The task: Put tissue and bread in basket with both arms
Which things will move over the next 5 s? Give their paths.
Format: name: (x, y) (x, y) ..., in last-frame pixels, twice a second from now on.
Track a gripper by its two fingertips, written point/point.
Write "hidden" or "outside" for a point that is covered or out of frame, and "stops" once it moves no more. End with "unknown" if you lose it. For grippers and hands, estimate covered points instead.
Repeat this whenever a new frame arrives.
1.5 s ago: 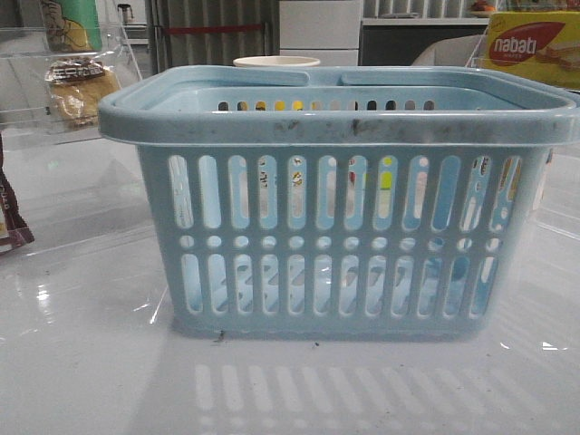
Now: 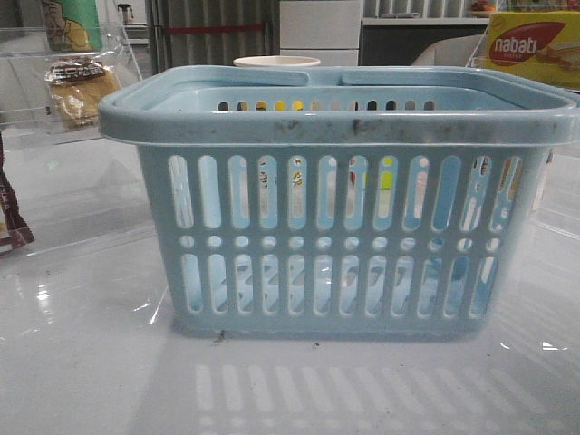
small black tissue pack: hidden hidden hidden hidden hidden hidden hidden hidden (332, 88) (282, 218) (258, 260)
right gripper: outside outside outside outside outside outside outside outside (338, 55)/(368, 62) (330, 106)/(391, 103) outside

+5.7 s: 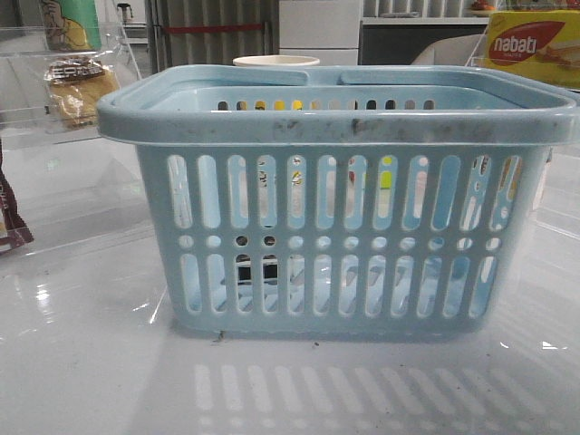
bread in clear wrapper: (82, 91) (82, 91) (82, 91) (84, 90) (86, 88) hidden hidden (322, 119) (327, 217) stops
left gripper: outside (0, 73)/(37, 72) (9, 83)/(66, 81) (35, 92)/(86, 76) (77, 98)/(92, 51) outside outside (274, 49)/(309, 42) (262, 66)/(321, 71) outside outside

